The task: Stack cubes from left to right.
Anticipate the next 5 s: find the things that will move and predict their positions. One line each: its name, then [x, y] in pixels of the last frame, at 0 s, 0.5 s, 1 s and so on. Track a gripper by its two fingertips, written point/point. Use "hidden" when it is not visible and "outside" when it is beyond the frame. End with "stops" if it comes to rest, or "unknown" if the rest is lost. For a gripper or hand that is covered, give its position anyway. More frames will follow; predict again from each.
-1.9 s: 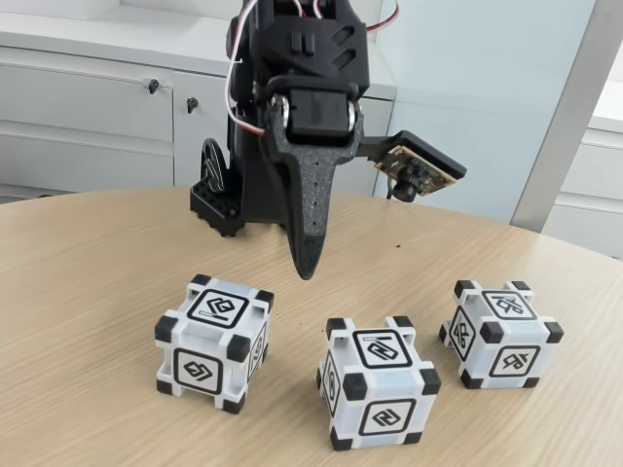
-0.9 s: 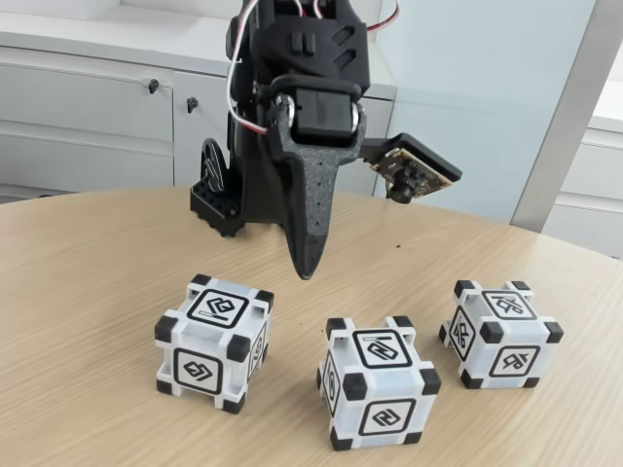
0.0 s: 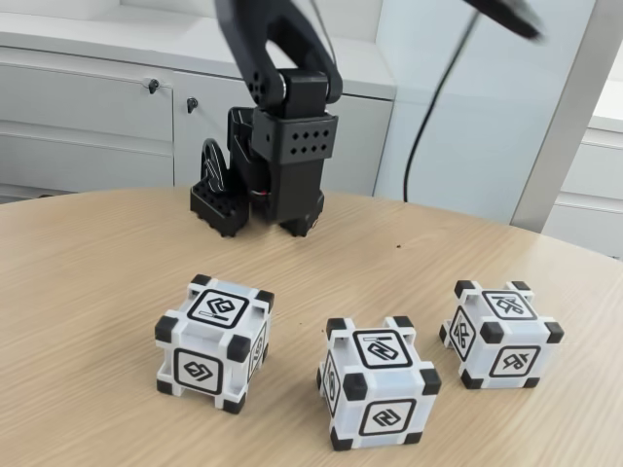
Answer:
white cube with black corners and crossed symbol: [500, 334] [500, 334] [500, 334] [500, 335] [499, 336] [498, 337] [496, 339] [497, 339] [497, 340] [496, 341] [552, 234]
black robot gripper: [530, 35]/[540, 36] [514, 164]/[621, 122] [484, 229]/[608, 228] [458, 262]/[578, 269] [432, 296]/[547, 310] [428, 309]/[542, 324] [439, 326]/[555, 338] [448, 352]/[559, 366] [445, 364]/[548, 386] [442, 359]/[541, 391] [490, 272]/[614, 278]

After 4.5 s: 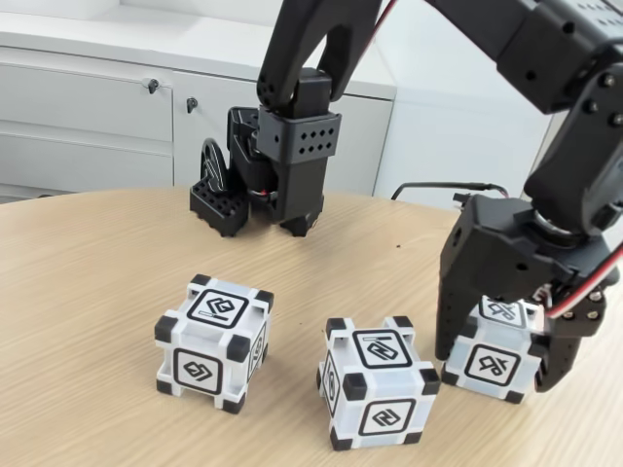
white cube with black corners and crossed symbol: [496, 341] [552, 234] [468, 170] [291, 217] [271, 261] [242, 262] [224, 271] [207, 280] [197, 285] [211, 284] [224, 282]
black robot gripper: [442, 359]/[541, 391] [490, 272]/[614, 278] [393, 212]/[549, 211] [233, 242]/[301, 273] [226, 282]/[271, 322] [201, 280]/[236, 322] [192, 278]/[226, 321] [183, 276]/[215, 321] [186, 267]/[221, 310] [195, 246]/[238, 289] [204, 224]/[255, 268]

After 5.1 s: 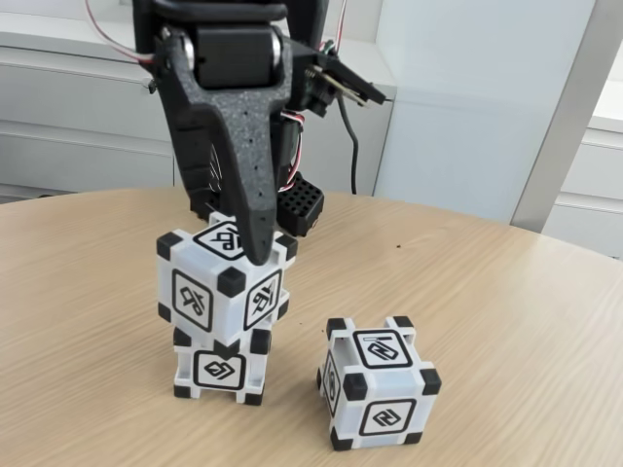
white cube with black corners and paperclip symbol: [377, 381] [377, 381] [377, 381] [377, 381] [377, 381] [377, 381] [373, 370] [371, 362] [370, 356] [355, 265] [341, 173]
black robot gripper: [206, 220]/[259, 264] [224, 214]/[281, 251] [311, 166]/[434, 180] [473, 178]/[611, 166] [441, 250]/[559, 281] [413, 280]/[510, 336] [361, 339]/[428, 402] [342, 358]/[390, 420] [344, 352]/[383, 406] [329, 273]/[362, 309] [315, 194]/[341, 212]

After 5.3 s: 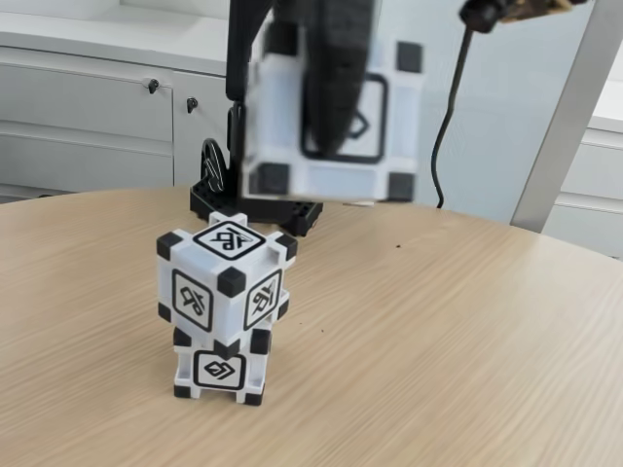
white cube with black corners and paperclip symbol: [332, 119] [265, 67] [245, 77] [235, 102] [226, 127] [224, 132] [224, 136] [225, 145] [226, 155] [224, 158] [215, 137]
black robot gripper: [307, 146]/[328, 154] [254, 85]/[253, 76] [238, 93]/[230, 87] [231, 118]/[220, 120] [223, 143]/[210, 154] [222, 148]/[209, 161] [222, 151]/[210, 165] [223, 159]/[210, 174] [224, 166]/[211, 183] [222, 169]/[208, 186] [215, 150]/[198, 165]

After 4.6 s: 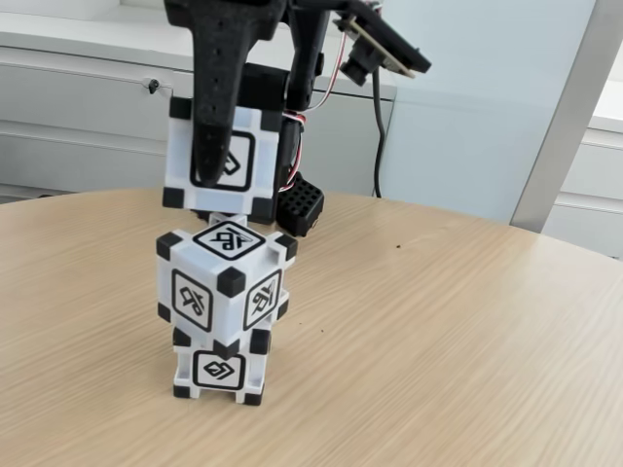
white cube with black corners and paperclip symbol: [223, 158] [213, 131] [205, 179] [207, 187] stops
black robot gripper: [221, 168]/[207, 186] [213, 146]/[196, 160] [205, 189]/[185, 210] [207, 194]/[184, 216] [221, 157]/[206, 160] outside outside outside [428, 234]/[439, 239] [369, 257]/[377, 263] [296, 284]/[300, 292]

